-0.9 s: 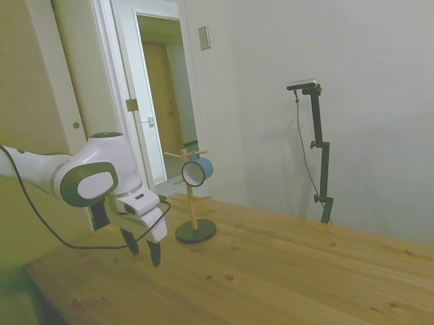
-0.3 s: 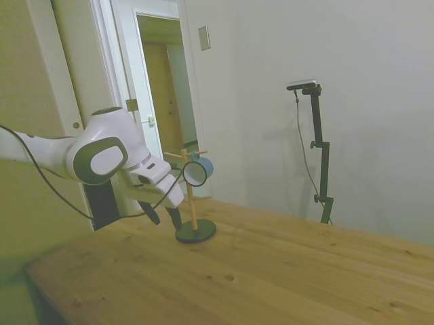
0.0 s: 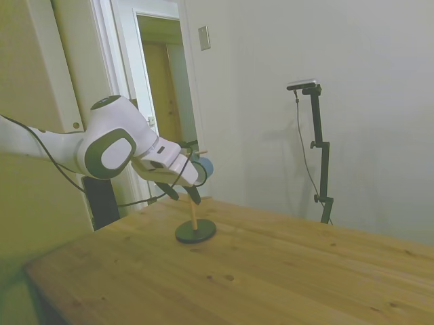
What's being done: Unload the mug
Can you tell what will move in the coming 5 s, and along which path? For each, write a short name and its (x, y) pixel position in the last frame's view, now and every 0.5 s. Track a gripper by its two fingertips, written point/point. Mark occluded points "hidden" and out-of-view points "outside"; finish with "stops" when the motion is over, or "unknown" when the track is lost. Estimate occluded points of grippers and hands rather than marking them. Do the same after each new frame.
blue enamel mug: (197, 171) (197, 171) (197, 171) (197, 171) (197, 170) (198, 170) (195, 167) (197, 165) (222, 176) (238, 212) (242, 253)
gripper: (198, 201)/(178, 198) (212, 182)/(191, 180) (220, 175)/(199, 175) (225, 175)/(204, 175) (221, 172)/(201, 173) (215, 171)/(205, 172) (209, 170)/(205, 170) (209, 166)/(209, 166) (228, 170)/(228, 170) (262, 225)/(262, 225) (255, 262)/(255, 262)

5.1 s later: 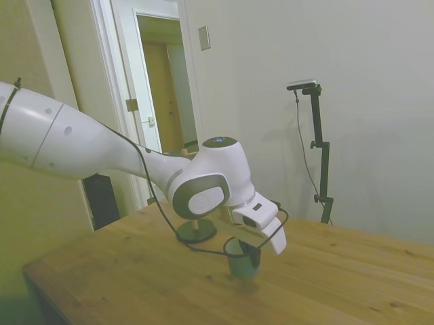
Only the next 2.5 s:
blue enamel mug: (242, 258) (245, 267) stops
gripper: (256, 267)/(256, 267) (258, 274)/(258, 274) (259, 277)/(259, 277) (259, 277)/(259, 277) (261, 248)/(250, 243) (217, 224)/(196, 218)

